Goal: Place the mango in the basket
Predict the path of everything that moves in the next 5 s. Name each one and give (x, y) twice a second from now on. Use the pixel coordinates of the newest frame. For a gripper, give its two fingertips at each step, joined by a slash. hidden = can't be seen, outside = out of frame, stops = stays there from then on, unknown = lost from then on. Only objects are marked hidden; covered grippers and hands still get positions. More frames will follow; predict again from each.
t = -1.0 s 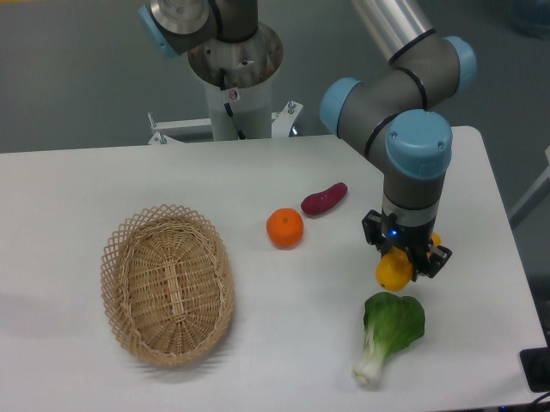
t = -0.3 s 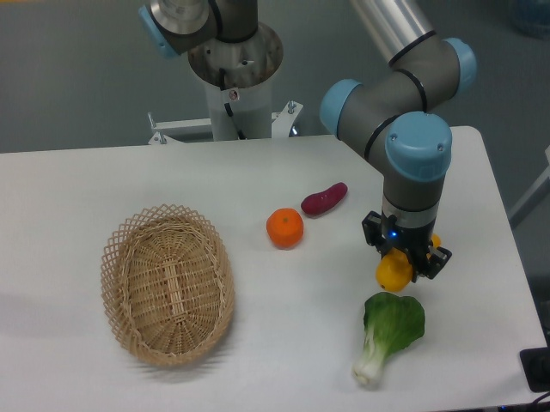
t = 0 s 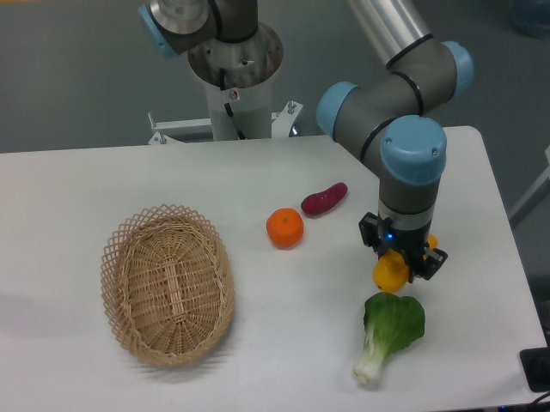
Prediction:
yellow mango: (403, 264) (376, 274) (329, 288) (262, 293) (196, 291) (163, 280) stops
gripper: (409, 276)/(389, 264) (379, 288)/(360, 276) (336, 303)/(317, 290) (272, 310)/(255, 297) (195, 309)/(179, 298) (160, 286)/(147, 274) (167, 286)/(136, 259) (204, 285)/(168, 261) (287, 288)/(246, 265) (368, 267)/(325, 240) (433, 273)/(388, 245)

